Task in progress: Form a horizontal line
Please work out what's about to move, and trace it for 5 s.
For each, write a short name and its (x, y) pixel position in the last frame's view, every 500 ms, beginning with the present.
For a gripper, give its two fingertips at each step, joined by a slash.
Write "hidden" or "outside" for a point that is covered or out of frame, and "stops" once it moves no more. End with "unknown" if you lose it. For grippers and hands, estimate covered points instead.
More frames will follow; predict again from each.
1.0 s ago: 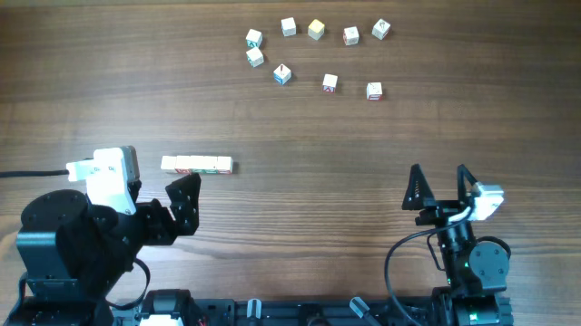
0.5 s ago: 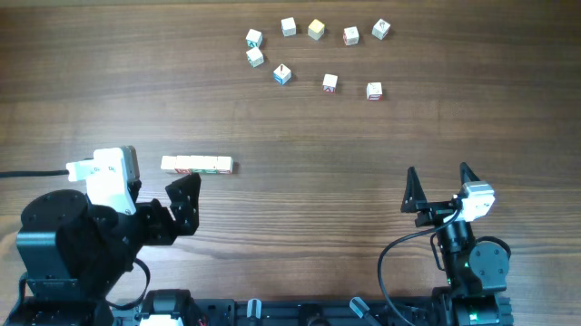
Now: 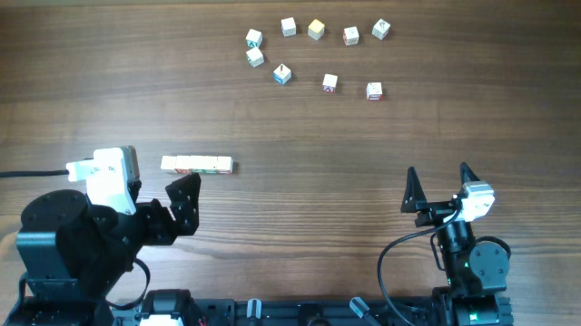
robot's left gripper: (144, 179)/(198, 176) (137, 185)/(192, 180) (143, 199)/(198, 197) (160, 190)/(208, 192) (165, 184)/(210, 185) (154, 168)/(202, 170) stops

